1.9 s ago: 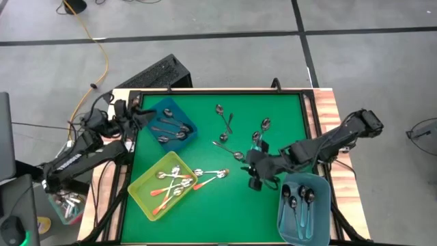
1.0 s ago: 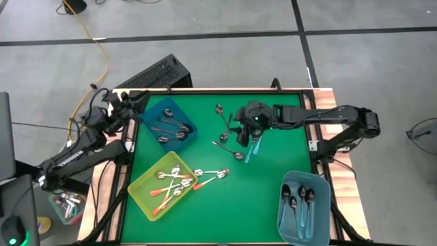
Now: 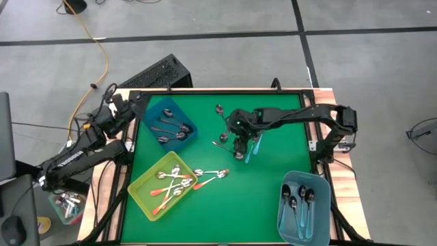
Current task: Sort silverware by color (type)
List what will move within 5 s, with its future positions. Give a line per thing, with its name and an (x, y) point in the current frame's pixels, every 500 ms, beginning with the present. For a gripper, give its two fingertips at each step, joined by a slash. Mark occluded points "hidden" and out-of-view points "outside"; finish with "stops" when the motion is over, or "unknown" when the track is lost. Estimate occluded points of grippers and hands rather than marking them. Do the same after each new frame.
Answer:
robot's left gripper: (150, 95)/(151, 95) (152, 99)/(154, 99) (161, 106)/(162, 107) (163, 109)/(163, 111) (162, 107)/(163, 109) stops
robot's right gripper: (233, 145)/(236, 136) (222, 150)/(222, 141) (216, 178)/(214, 167) (207, 182)/(205, 171) (213, 179)/(210, 169) (210, 180)/(207, 171) (211, 182)/(209, 172) (212, 181)/(210, 173) (213, 183)/(210, 175) (208, 177)/(208, 168) (208, 175)/(208, 167)

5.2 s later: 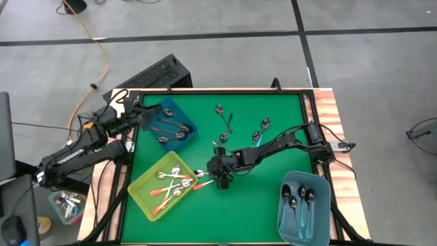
orange-handled silver spoon: (211, 173) (211, 173) (211, 165) (197, 169) (184, 173) (171, 178) (163, 186) stops
robot's right gripper: (210, 176)/(210, 167) (211, 173)/(210, 168) (211, 165)/(211, 165) (207, 159)/(207, 159) (195, 157)/(195, 156) (173, 175)/(173, 175) (164, 187)/(164, 186) (166, 186)/(166, 186) (166, 187)/(166, 187) (167, 184)/(167, 183) (169, 184)/(168, 179)

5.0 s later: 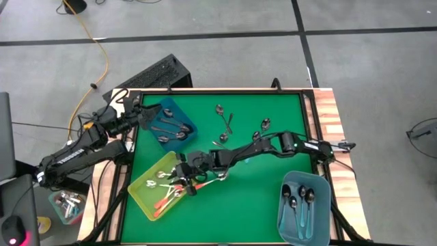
robot's left gripper: (161, 105)/(162, 107) (160, 105)/(162, 107) (158, 102)/(160, 103) (161, 106)/(162, 108) (158, 112)/(157, 115) (154, 114)/(153, 117) (152, 115)/(151, 119) (152, 113)/(152, 116) stops
robot's right gripper: (169, 184)/(168, 179) (196, 157)/(195, 150) (232, 146)/(233, 139) (253, 153)/(255, 147) (220, 138)/(222, 132) (224, 145)/(228, 136) (225, 146)/(229, 138) (226, 148)/(229, 140) (225, 151)/(228, 143) (227, 149)/(229, 146) (228, 149)/(228, 149)

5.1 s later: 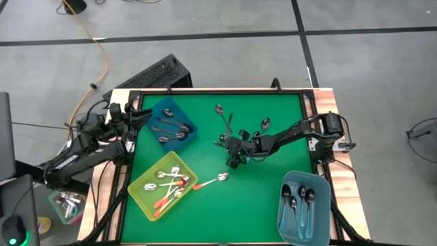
dark metal spoon: (231, 150) (227, 148) (210, 140) (193, 132) (177, 124) (177, 125) (178, 125) (177, 124) (177, 124) (177, 125) (178, 128)
robot's right gripper: (228, 149)/(228, 149) (223, 148)/(224, 148) (201, 134)/(201, 134) (179, 127)/(180, 127) (175, 118)/(175, 118) (173, 118)/(173, 117) (175, 120)/(175, 120) (176, 118)/(176, 117) (176, 118)/(176, 118) (177, 118)/(177, 118) (177, 123)/(177, 122)

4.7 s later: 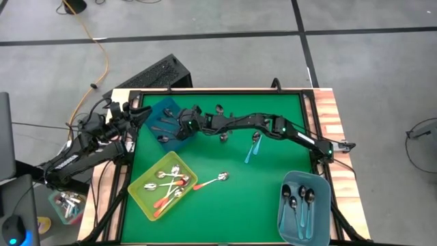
robot's right gripper: (177, 120)/(177, 120) (176, 124)/(177, 122) (174, 123)/(177, 118) (181, 105)/(184, 99) (236, 82)/(241, 75) (270, 95)/(275, 89) (256, 120)/(262, 118) (248, 133)/(253, 131) (249, 138)/(255, 136) (233, 142)/(238, 140) (226, 129)/(229, 124)

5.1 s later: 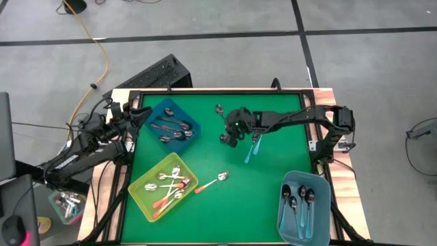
dark metal spoon: (226, 130) (226, 130) (226, 130) (226, 130) (226, 129) (227, 129) (227, 129) (229, 127) (225, 125) (212, 123) (198, 122)
robot's right gripper: (226, 129)/(228, 124) (224, 139)/(225, 133) (222, 140)/(222, 134) (224, 126)/(228, 120) (226, 129)/(229, 124) (221, 143)/(222, 136) (222, 142)/(223, 136) (224, 137)/(225, 135) (224, 137)/(224, 137) (208, 136)/(208, 135) (197, 131)/(197, 131)

